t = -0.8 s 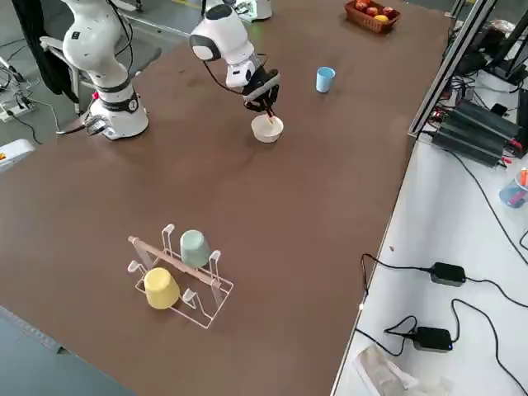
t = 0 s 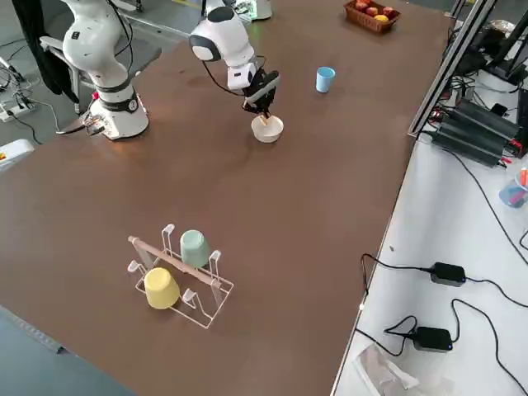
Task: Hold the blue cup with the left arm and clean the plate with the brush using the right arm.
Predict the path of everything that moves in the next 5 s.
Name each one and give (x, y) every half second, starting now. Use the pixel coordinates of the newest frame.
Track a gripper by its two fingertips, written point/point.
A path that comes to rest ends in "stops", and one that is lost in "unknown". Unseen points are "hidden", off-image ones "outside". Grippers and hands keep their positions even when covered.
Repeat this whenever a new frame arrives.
small orange brush: (263, 120) (264, 120) (265, 120) (266, 121) (267, 123) (268, 126) (269, 128) stops
robot's right gripper: (267, 116)/(268, 116) (267, 118)/(268, 117) (266, 119)/(267, 119) (267, 118)/(268, 117) (268, 119)/(269, 118) (269, 120)/(271, 118) (268, 121)/(273, 118) (265, 122)/(280, 112) (267, 117)/(287, 103) (270, 115)/(291, 100) (271, 112)/(292, 97)

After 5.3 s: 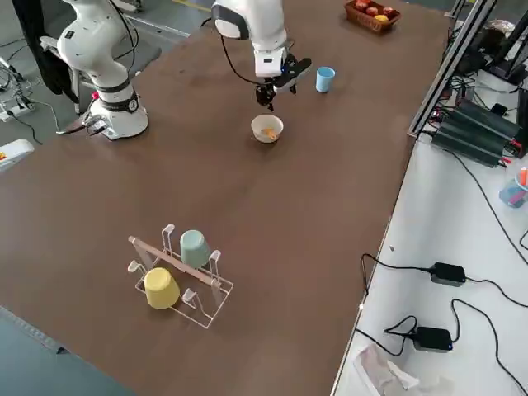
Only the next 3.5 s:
robot's right gripper: (272, 108)/(293, 92) (272, 102)/(293, 87) (274, 87)/(295, 72) (270, 77)/(292, 62) (257, 53)/(281, 39) (252, 45)/(276, 30) (250, 39)/(271, 23) (250, 38)/(271, 23)

